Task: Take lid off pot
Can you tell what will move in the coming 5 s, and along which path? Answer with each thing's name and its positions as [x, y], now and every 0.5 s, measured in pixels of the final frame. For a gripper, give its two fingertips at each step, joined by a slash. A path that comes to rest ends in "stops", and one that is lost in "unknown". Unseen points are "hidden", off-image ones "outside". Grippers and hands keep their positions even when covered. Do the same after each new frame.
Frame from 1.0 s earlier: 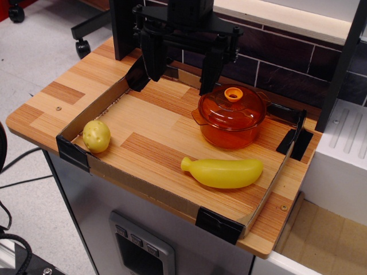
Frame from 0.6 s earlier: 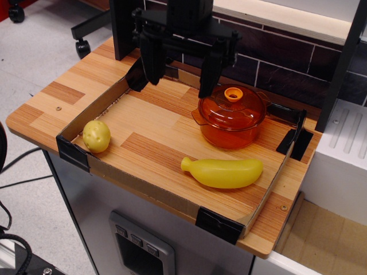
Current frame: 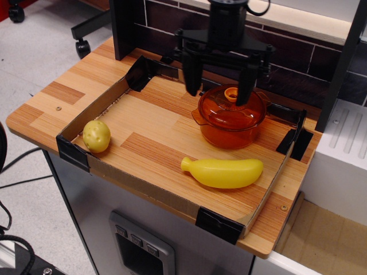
orange transparent lid: [232, 107] [232, 107] [232, 107] [234, 105] [239, 99] [211, 69] [169, 81] [155, 101] [151, 125] [152, 129] [152, 130]
black robot gripper: [193, 95]/[241, 105] [208, 99]/[254, 108] [215, 102]/[260, 111] [221, 102]/[255, 108] [226, 93]/[250, 96] [197, 64]/[222, 66] [155, 77]/[177, 79] [141, 97]/[162, 101] [137, 120]/[157, 124] [134, 103]/[172, 109] [131, 54]/[178, 59]

